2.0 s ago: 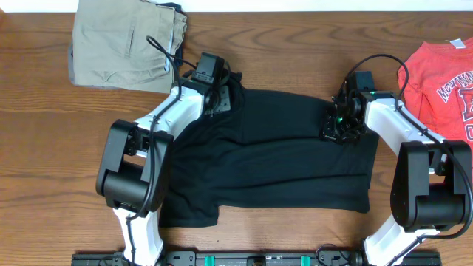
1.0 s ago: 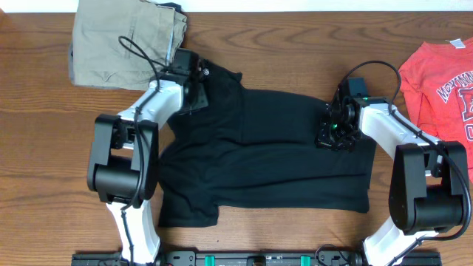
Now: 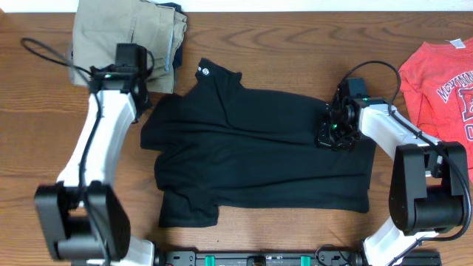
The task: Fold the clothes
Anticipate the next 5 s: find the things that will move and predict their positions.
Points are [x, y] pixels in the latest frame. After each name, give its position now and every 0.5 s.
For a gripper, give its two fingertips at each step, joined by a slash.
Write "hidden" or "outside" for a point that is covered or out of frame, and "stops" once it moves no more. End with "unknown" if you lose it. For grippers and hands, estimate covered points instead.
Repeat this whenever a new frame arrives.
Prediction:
black t-shirt: [256, 149] [256, 149] [258, 147] [259, 146] [262, 143] [273, 136] [284, 129] stops
robot's left gripper: [118, 111]/[119, 110] [180, 87]/[181, 87] [208, 100]/[208, 100] [204, 97]/[204, 97] [200, 85]/[200, 84] [191, 65]/[191, 64] [188, 55]/[193, 53] [156, 57]/[193, 46] [131, 101]/[174, 90] [123, 155]/[167, 142] [160, 188]/[195, 177]
robot's right gripper: [320, 145]/[320, 145] [329, 119]/[339, 123] [328, 110]/[339, 114] [331, 112]/[336, 113] [348, 107]/[348, 107] [368, 93]/[368, 93] [362, 75]/[377, 82] [362, 55]/[395, 70] [373, 70]/[413, 88] [374, 121]/[416, 142] [348, 158]/[383, 177]

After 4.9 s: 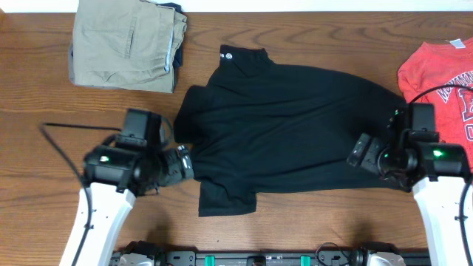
robot's left gripper: [154, 180]/[191, 168] [171, 203]/[204, 190] [184, 209]/[217, 199] [180, 217]/[212, 206] [192, 215]/[198, 213] stops
robot's right gripper: [352, 154]/[387, 174] [345, 160]/[379, 179] [345, 156]/[379, 175] [345, 156]/[379, 175] [346, 156]/[379, 175] [360, 165]/[392, 190] [394, 172]/[419, 205] [390, 178]/[408, 207] [390, 185]/[405, 212] [394, 179]/[408, 204] [395, 184]/[404, 200]

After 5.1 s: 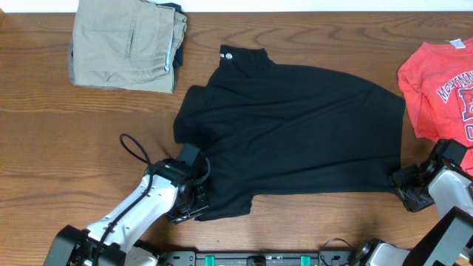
black t-shirt: [283, 131] [283, 131] [283, 131] [283, 131] [284, 132] [284, 133] [284, 137] [282, 140] [284, 134] [287, 123] [289, 120]
robot's left gripper: [195, 213]/[196, 213] [195, 213]/[196, 213] [195, 213]/[196, 213] [195, 213]/[196, 213] [195, 213]/[196, 213] [195, 214]/[196, 214] [190, 220]/[191, 219] [189, 209]/[189, 209] [191, 180]/[192, 180] [196, 143]/[197, 143] [201, 119]/[201, 119]
robot's right gripper: [395, 184]/[404, 200] [385, 180]/[400, 207] [387, 189]/[395, 203] [391, 181]/[401, 198] [394, 188]/[400, 198] [392, 198]/[392, 198] [403, 205]/[403, 205] [409, 206]/[409, 206] [412, 195]/[412, 195] [418, 180]/[418, 180] [413, 180]/[413, 180]

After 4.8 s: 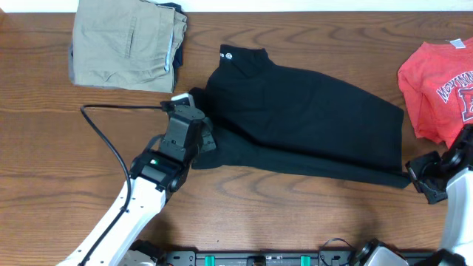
black t-shirt: [289, 120] [290, 120] [288, 119] [288, 119] [288, 119] [288, 120] [286, 121] [280, 123] [276, 123] stops
robot's left gripper: [201, 125]/[201, 124] [205, 114]/[205, 113] [203, 111]/[204, 110] [195, 108]/[202, 106] [197, 121]/[214, 119] [213, 153]/[219, 152] [204, 158]/[210, 157] [190, 169]/[191, 168] [178, 171]/[179, 171] [191, 148]/[211, 140] [214, 148]/[230, 140]
robot's right gripper: [415, 180]/[415, 180] [412, 178]/[412, 178] [412, 156]/[412, 156] [405, 155]/[406, 156] [396, 138]/[418, 165] [368, 151]/[370, 153] [367, 173]/[368, 174] [379, 185]/[379, 185] [392, 200]/[392, 200] [375, 157]/[391, 175] [354, 153]/[373, 167]

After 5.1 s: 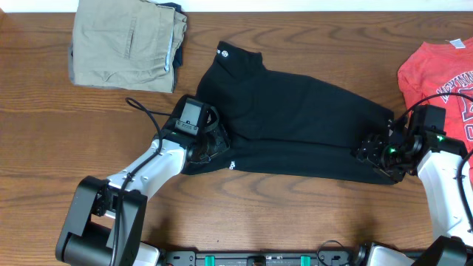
robot's left gripper: [215, 148]/[231, 140] [218, 146]/[230, 139] [226, 132]/[227, 131] [228, 123]/[228, 123] [233, 107]/[233, 106] [227, 122]/[242, 115] [213, 139]/[231, 132] [220, 147]/[235, 138] [221, 143]/[236, 133] [225, 132]/[236, 126] [230, 116]/[239, 111]
robot's right gripper: [353, 152]/[373, 167] [353, 152]/[373, 166] [353, 152]/[373, 166] [353, 152]/[374, 167] [353, 152]/[374, 167] [354, 153]/[376, 167] [356, 152]/[377, 167] [353, 159]/[375, 173] [351, 161]/[373, 176] stops

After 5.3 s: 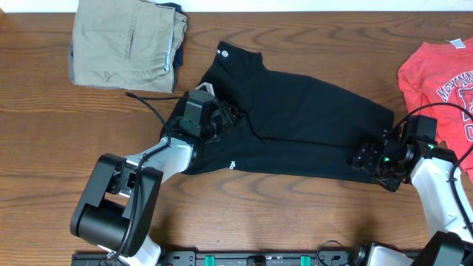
black t-shirt: [276, 123] [276, 123] [274, 123] [264, 127] [260, 129] stops
robot's left gripper: [226, 113]/[235, 107] [217, 114]/[226, 109] [224, 156]/[235, 151] [213, 161]/[224, 156] [208, 165]/[227, 156] stops
robot's right gripper: [350, 161]/[372, 176] [347, 159]/[368, 174] [359, 166]/[363, 169] [365, 173]/[368, 175] [364, 174]/[391, 200] [370, 168]/[381, 179] [369, 180]/[371, 182] [369, 182]/[369, 182] [369, 179]/[369, 179] [371, 172]/[371, 172] [376, 159]/[376, 159]

